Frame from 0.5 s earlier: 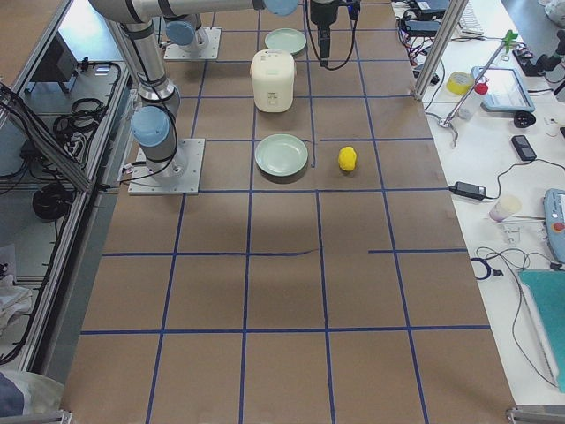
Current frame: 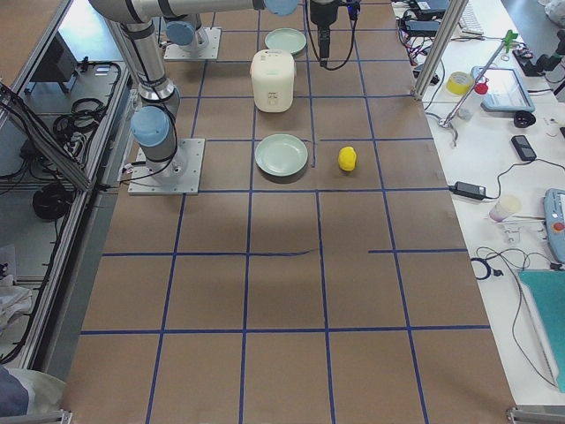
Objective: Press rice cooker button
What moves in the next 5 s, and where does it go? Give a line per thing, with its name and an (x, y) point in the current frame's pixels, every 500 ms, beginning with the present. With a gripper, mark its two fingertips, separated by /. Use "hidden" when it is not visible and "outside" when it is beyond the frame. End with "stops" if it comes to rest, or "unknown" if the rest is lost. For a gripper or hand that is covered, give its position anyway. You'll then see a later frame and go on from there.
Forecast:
cream rice cooker lid: (273, 64) (273, 64) (273, 64) (273, 64) (273, 64) (273, 64) (273, 64) (273, 64) (272, 60) (272, 54) (273, 42)
black robot gripper: (324, 67)/(324, 64) (324, 67)/(324, 64) (324, 67)/(324, 64) (321, 67)/(321, 64) (309, 62)/(309, 59) (297, 60)/(297, 58) (287, 66)/(287, 63) (277, 71)/(277, 69) (280, 70)/(280, 68) (292, 65)/(292, 63) (308, 66)/(308, 63)

